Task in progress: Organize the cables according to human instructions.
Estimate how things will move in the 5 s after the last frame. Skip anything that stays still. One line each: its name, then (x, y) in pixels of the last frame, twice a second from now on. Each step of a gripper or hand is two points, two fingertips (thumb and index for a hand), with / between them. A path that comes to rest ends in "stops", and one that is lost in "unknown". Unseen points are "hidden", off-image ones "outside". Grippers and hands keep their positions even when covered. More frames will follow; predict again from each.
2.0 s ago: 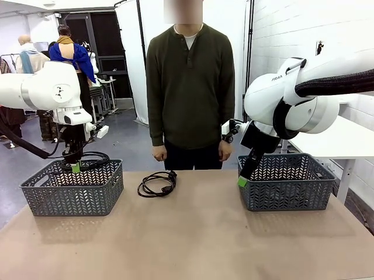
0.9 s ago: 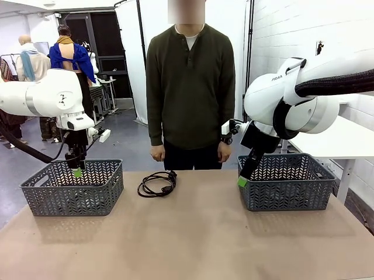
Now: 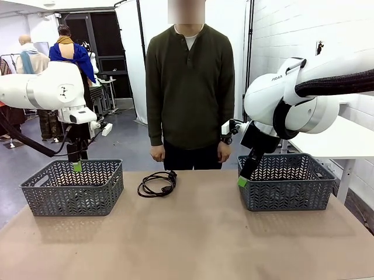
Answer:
hand on the left: (164, 159)/(160, 161) (165, 159)/(161, 161) (166, 159)/(162, 161) (167, 159)/(163, 161) (167, 159)/(164, 161) (168, 158)/(165, 160) (169, 158)/(165, 160) (175, 156)/(172, 157) (176, 156)/(173, 159) (170, 160)/(167, 162) (166, 161)/(163, 162)
hand on the right: (218, 160)/(221, 162) (219, 159)/(221, 162) (220, 159)/(222, 161) (221, 159)/(223, 161) (237, 155)/(243, 157) (254, 151)/(262, 154) (270, 148)/(282, 150) (270, 150)/(280, 154) (270, 150)/(280, 154) (266, 151)/(280, 154) (265, 152)/(280, 154)
robot's left gripper: (78, 170)/(85, 160) (80, 171)/(87, 160) (94, 167)/(96, 157) (106, 183)/(105, 169) (112, 201)/(112, 184) stops
robot's right gripper: (249, 172)/(240, 185) (249, 172)/(240, 185) (249, 172)/(240, 185) (249, 172)/(240, 185) (249, 172)/(240, 185) (249, 172)/(240, 185) (249, 172)/(240, 185) (249, 172)/(240, 185) (249, 172)/(240, 185) (248, 171)/(239, 184) (229, 163)/(214, 172)

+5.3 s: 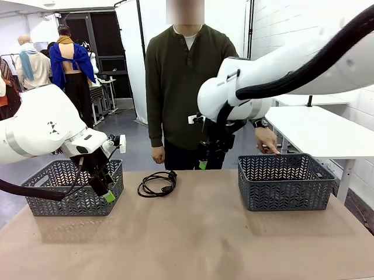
robot's right gripper: (220, 161)/(203, 168) (208, 160)/(189, 167) (206, 160)/(186, 167) (206, 161)/(186, 167) (200, 165)/(179, 168) (194, 169)/(172, 170) (189, 172)/(168, 173) (190, 172)/(169, 173) (191, 175)/(170, 175) (190, 180)/(169, 179) (187, 182)/(167, 180)

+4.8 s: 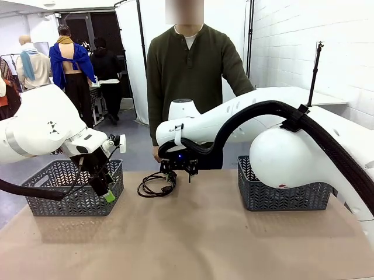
coiled black cable: (158, 184) (158, 184) (158, 184) (158, 184) (159, 185) (163, 186) (165, 186) (166, 178) (179, 172) (192, 166) (201, 163)
hand on the right: (264, 151)/(279, 154) (264, 151)/(279, 154) (264, 151)/(279, 154) (264, 151)/(279, 154) (264, 151)/(279, 154) (264, 151)/(279, 154) (264, 151)/(279, 154) (264, 151)/(279, 154) (253, 153)/(264, 155) (241, 154)/(248, 157) (230, 155)/(234, 157)
robot's right gripper: (188, 182)/(168, 180) (187, 183)/(166, 181) (186, 187)/(166, 185) (186, 191)/(166, 189) (190, 188)/(171, 187) (185, 189)/(177, 189) (183, 189)/(179, 189) (183, 178)/(179, 178) (193, 159)/(189, 160) (211, 154)/(208, 155) (214, 154)/(211, 155)

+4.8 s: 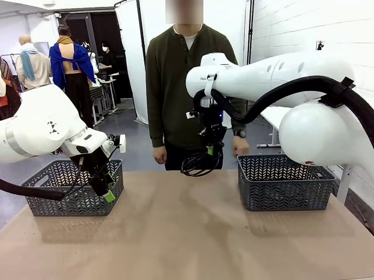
coiled black cable: (200, 163) (201, 164) (206, 159) (235, 148) (254, 150) (273, 152) (273, 152) (274, 154) (277, 157) (279, 171) (279, 182)
hand on the right: (234, 155)/(239, 157) (223, 155)/(226, 157) (223, 157)/(226, 160) (225, 157)/(228, 160) (224, 157)/(227, 160) (224, 157)/(226, 160) (223, 158)/(226, 160) (221, 159)/(224, 162) (219, 161)/(222, 163) (219, 163)/(222, 165) (220, 165)/(222, 167)
robot's right gripper: (214, 153)/(211, 154) (214, 154)/(211, 155) (219, 148)/(217, 149) (247, 136)/(244, 138) (272, 137)/(270, 138) (279, 140)/(277, 141) (279, 140)/(277, 142) (278, 142)/(276, 144) (278, 145)/(277, 147) (278, 144)/(277, 148) (280, 140)/(276, 148)

